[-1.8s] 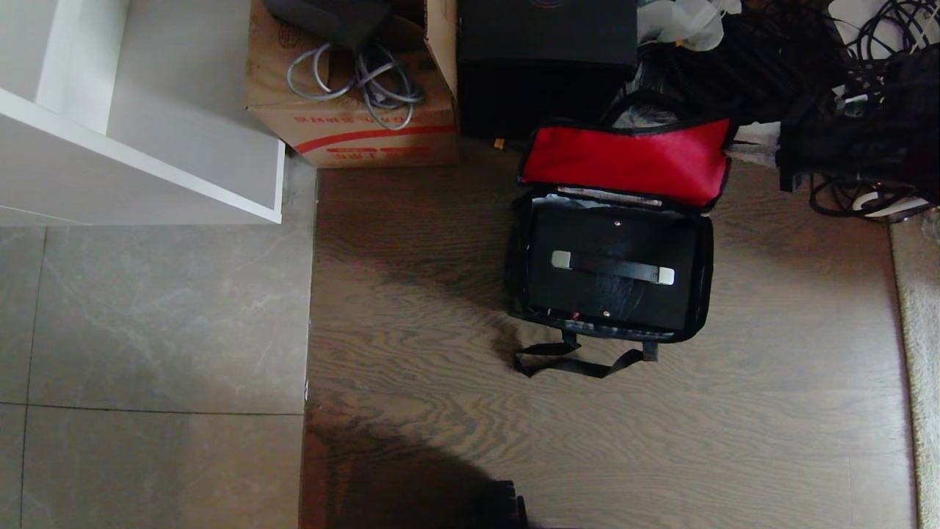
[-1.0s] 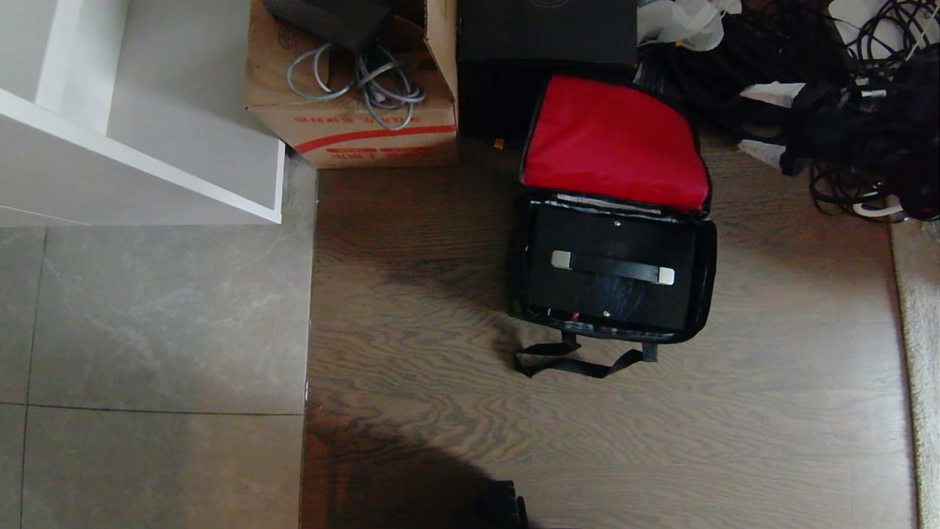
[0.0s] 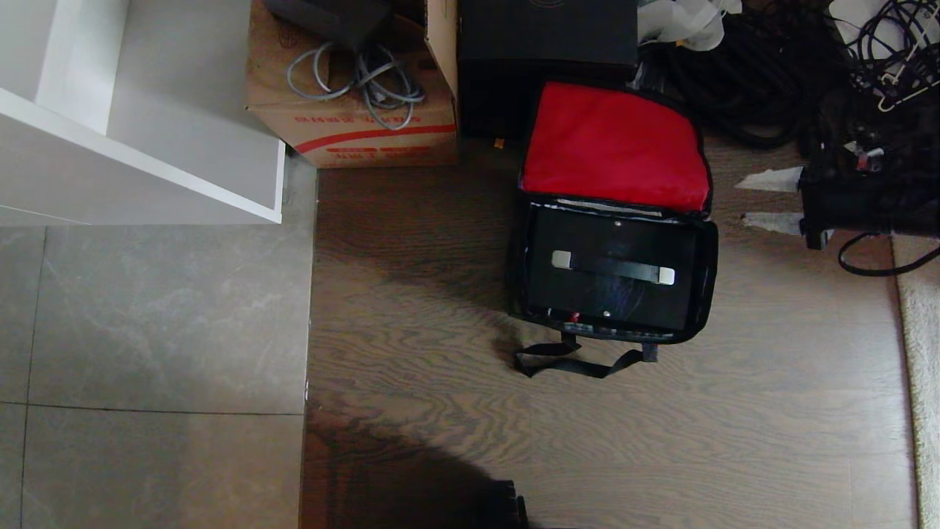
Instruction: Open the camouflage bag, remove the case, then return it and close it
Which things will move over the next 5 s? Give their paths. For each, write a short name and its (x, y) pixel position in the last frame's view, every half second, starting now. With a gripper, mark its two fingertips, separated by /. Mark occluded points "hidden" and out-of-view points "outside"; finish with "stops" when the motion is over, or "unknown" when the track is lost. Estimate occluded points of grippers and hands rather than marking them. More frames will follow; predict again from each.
robot's right gripper: (745, 170)/(751, 200) (767, 268)/(768, 269) (838, 375)/(839, 375) (913, 518)/(915, 518) outside outside stops

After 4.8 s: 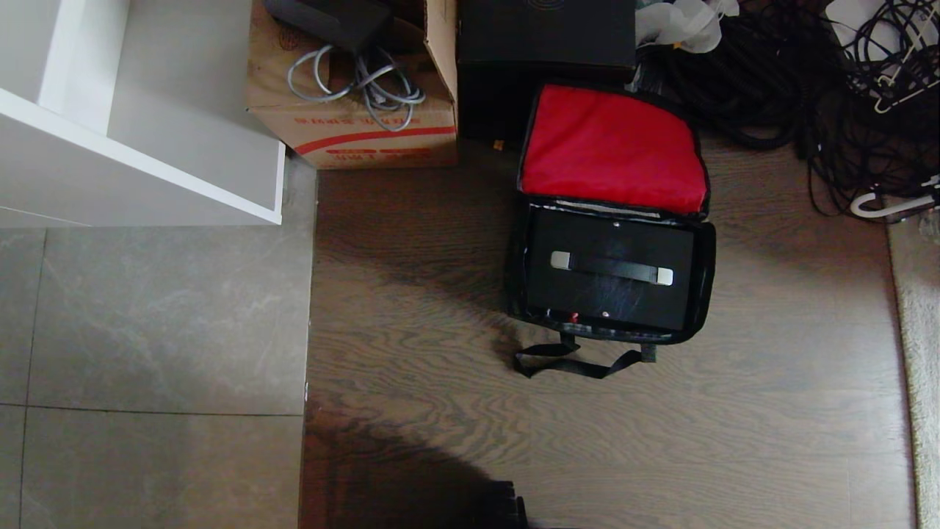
camouflage bag with red lining: (614, 222) (614, 222) (614, 222) (614, 222) (614, 222) (614, 222) (614, 222) (614, 222) (614, 222) (602, 242) (594, 261)
black case with handle: (611, 269) (611, 269) (611, 269) (611, 269) (611, 269) (611, 269) (611, 269) (611, 269) (611, 269) (601, 284) (594, 295)

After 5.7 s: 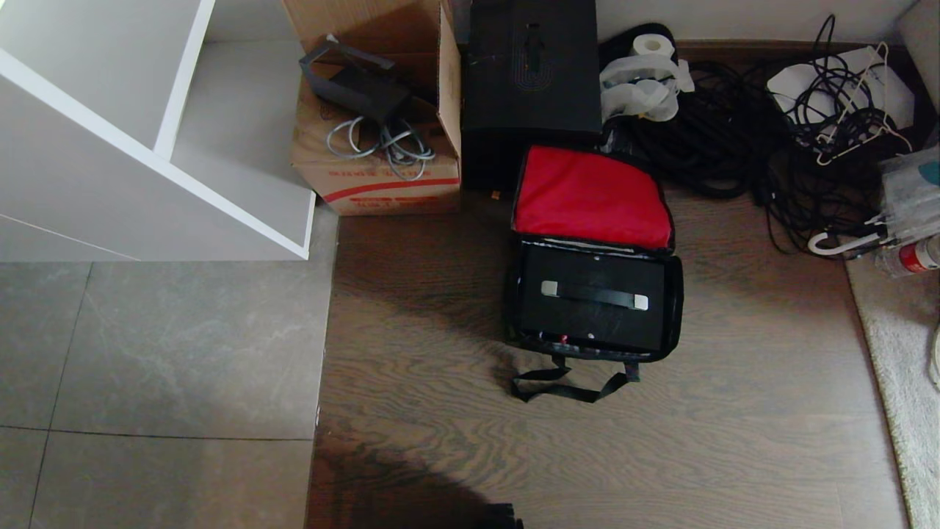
robot's right gripper: outside outside (935, 359)/(936, 359) (714, 312)/(715, 312) (616, 291)/(621, 293) (599, 293)/(626, 298) (586, 285)/(621, 284) (573, 307)/(612, 279) (592, 315)/(635, 277) (602, 301)/(645, 257) (600, 291)/(634, 242)

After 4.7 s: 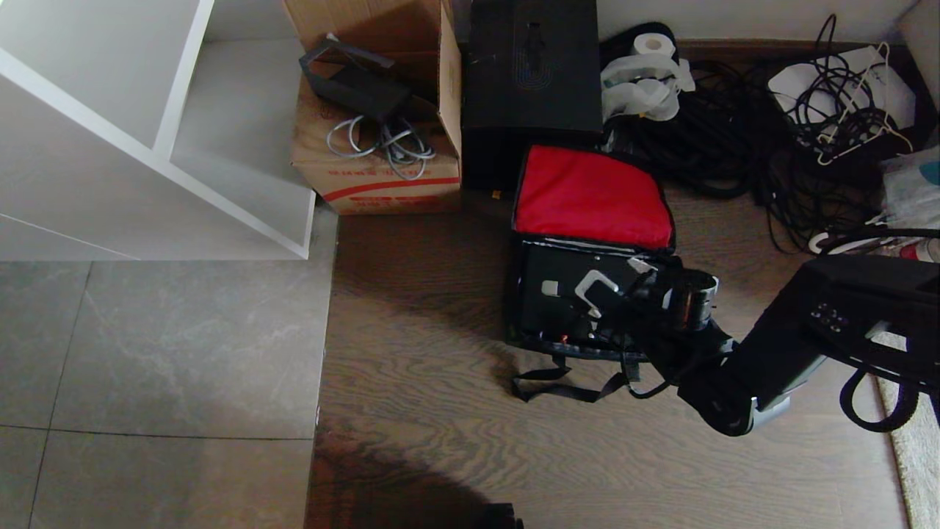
camouflage bag with red lining: (593, 263) (593, 263) (593, 263) (594, 262) (601, 247) (601, 247) (602, 254) (602, 293) (602, 298) (601, 303) (602, 306)
black case with handle: (593, 297) (593, 297) (593, 297) (594, 296) (601, 278) (602, 278) (603, 284) (601, 322) (601, 318) (602, 314) (603, 309)
robot's right gripper: (594, 299)/(635, 254) (602, 300)/(631, 251) (597, 301)/(625, 253) (596, 290)/(626, 245) (610, 265)/(645, 223) (615, 268)/(634, 244) (623, 274)/(626, 270) (611, 315)/(615, 311) (599, 326)/(614, 311) (593, 316)/(623, 289) (612, 294)/(649, 263)

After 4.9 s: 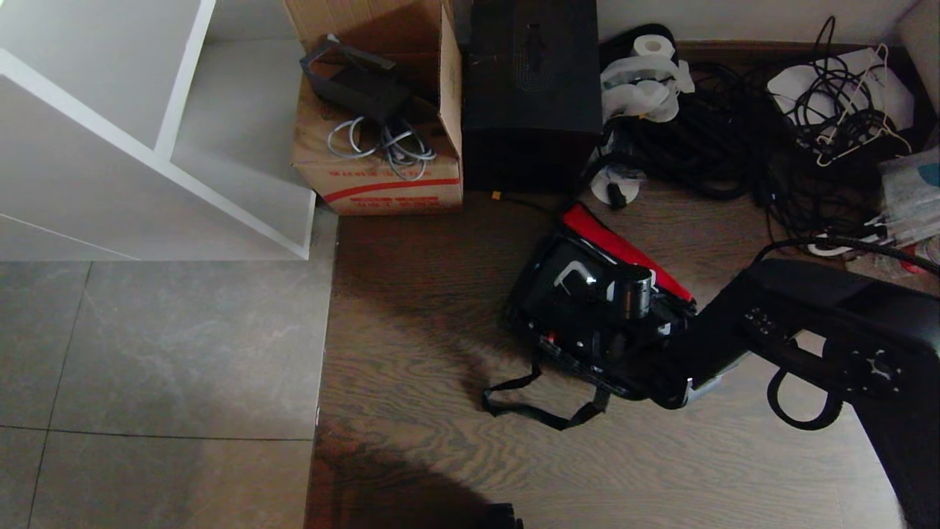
camouflage bag with red lining: (601, 307) (609, 302) (618, 296) (622, 294) (622, 294) (626, 292) (632, 289) (638, 285) (640, 284) (643, 282) (651, 278)
black case with handle: (602, 310) (611, 304) (621, 298) (625, 295) (625, 294) (629, 292) (635, 289) (641, 285) (643, 284) (645, 282) (652, 279)
robot's right gripper: (609, 295)/(646, 264) (618, 288)/(657, 257) (631, 290)/(644, 279) (634, 291)/(638, 288) (629, 296)/(649, 281) (643, 291)/(673, 268) (652, 292)/(685, 267) (658, 300)/(691, 276) (657, 311)/(688, 289) (666, 302)/(696, 280) (669, 301)/(697, 281)

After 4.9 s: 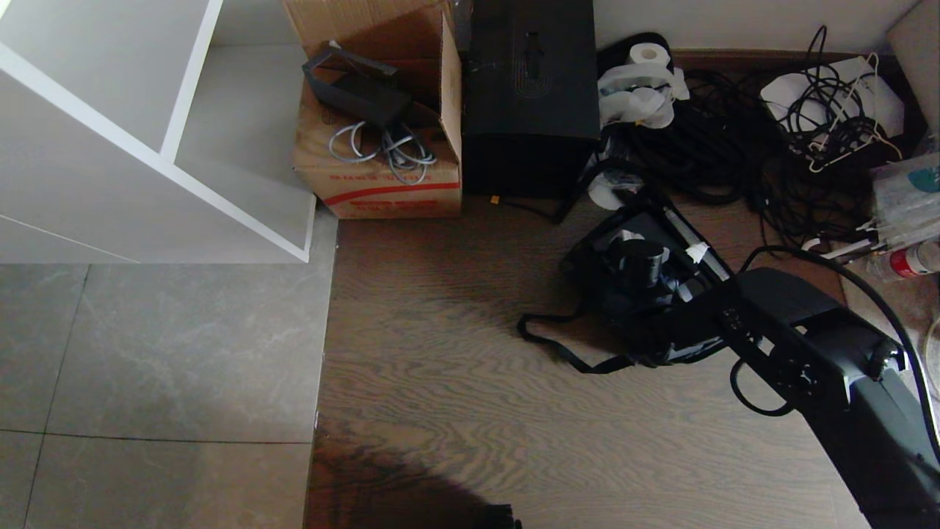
camouflage bag with red lining: (651, 278) (651, 278) (648, 285) (629, 310) (623, 320) (631, 312) (632, 312) (635, 309) (637, 308) (633, 311) (626, 316)
black case with handle: (652, 279) (652, 279) (649, 288) (631, 311) (631, 317) (643, 308) (643, 307) (647, 302) (649, 301) (644, 308) (632, 316)
robot's right gripper: (667, 301)/(698, 278) (678, 299)/(683, 295) (667, 305)/(671, 303) (632, 330)/(635, 328) (637, 327)/(641, 324) (658, 312)/(669, 304) (652, 316)/(678, 299) (654, 310)/(683, 291) (662, 307)/(693, 284) (669, 308)/(673, 304) (653, 309)/(657, 306)

